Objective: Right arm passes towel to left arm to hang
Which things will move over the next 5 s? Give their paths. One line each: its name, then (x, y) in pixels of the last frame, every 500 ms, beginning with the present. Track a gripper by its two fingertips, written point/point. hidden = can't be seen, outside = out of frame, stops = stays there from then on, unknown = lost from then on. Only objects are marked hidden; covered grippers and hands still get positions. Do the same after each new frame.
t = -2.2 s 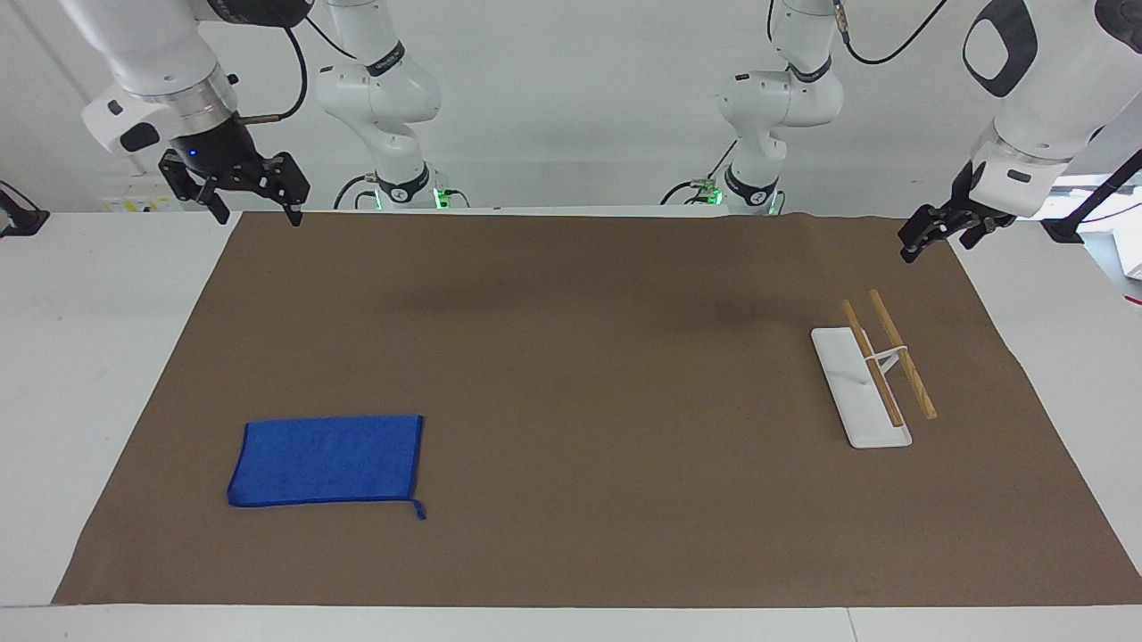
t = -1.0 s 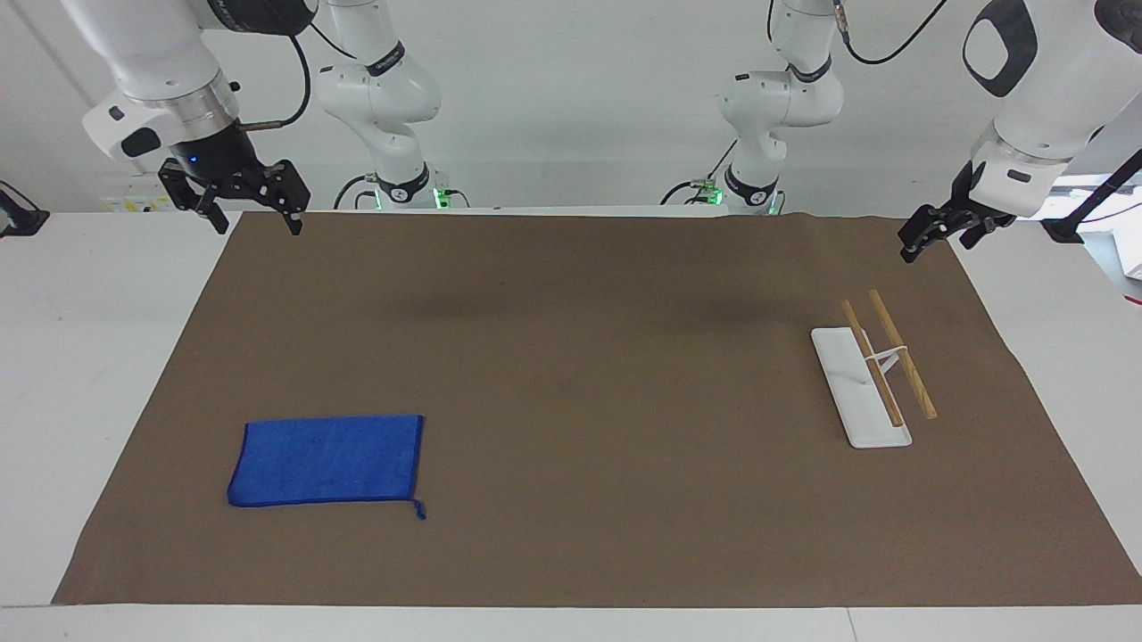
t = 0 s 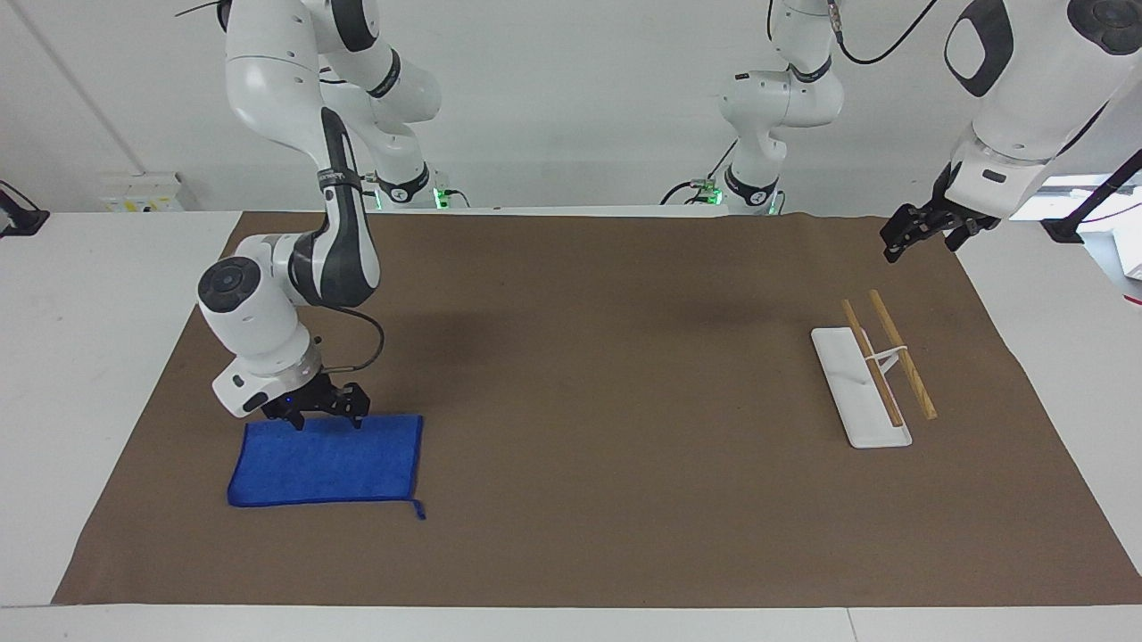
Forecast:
blue towel: (326, 460) (326, 460) (327, 459) (329, 455) (340, 453) (416, 433) (565, 371) (638, 344) (653, 335) stops
robot's left gripper: (894, 257)/(950, 246) (894, 257)/(951, 246) (891, 257)/(945, 247) (894, 255)/(946, 247) (881, 258)/(932, 249) (872, 273)/(905, 245) (827, 297)/(832, 258) (740, 304)/(746, 270) (727, 305)/(732, 283) (717, 310)/(723, 290) (707, 314)/(712, 300)
robot's right gripper: (302, 427)/(356, 425) (312, 425)/(360, 424) (315, 432)/(360, 431) (335, 433)/(345, 432) (339, 427)/(345, 427) (418, 396)/(424, 396) (574, 335)/(579, 336) (661, 302)/(665, 304) stops

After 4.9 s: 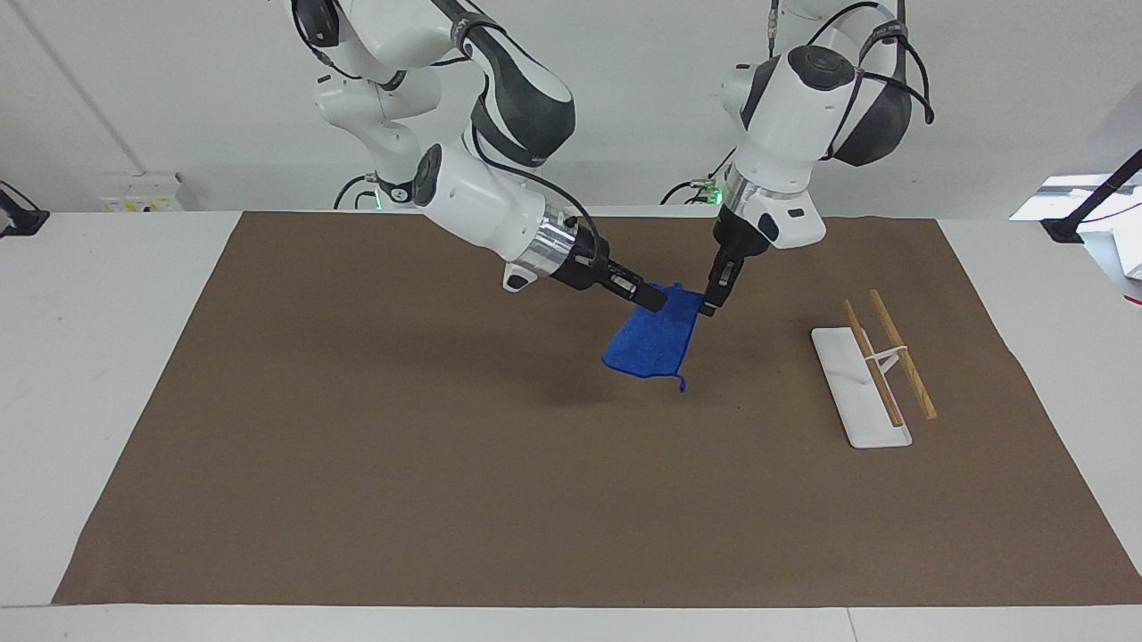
blue towel: (653, 335) (653, 335) (662, 336) (724, 349) (790, 350) (867, 339) (901, 347) (896, 350) (896, 350) (874, 364) (873, 366)
robot's left gripper: (708, 314)/(713, 298) (706, 307)/(706, 307) (707, 307)/(707, 307) (756, 311)/(756, 310) (842, 300)/(843, 299) (932, 302)/(932, 301) (1000, 292)/(1001, 291) (987, 304)/(988, 304) (997, 312)/(997, 311) (1002, 322)/(1020, 303) (952, 273)/(992, 249)
robot's right gripper: (663, 302)/(667, 305) (663, 302)/(667, 305) (653, 298)/(672, 308) (573, 336)/(616, 342) (379, 368)/(433, 370) (256, 269)/(322, 275) (218, 218)/(287, 224) (221, 221)/(290, 224) (231, 219)/(300, 220) stops

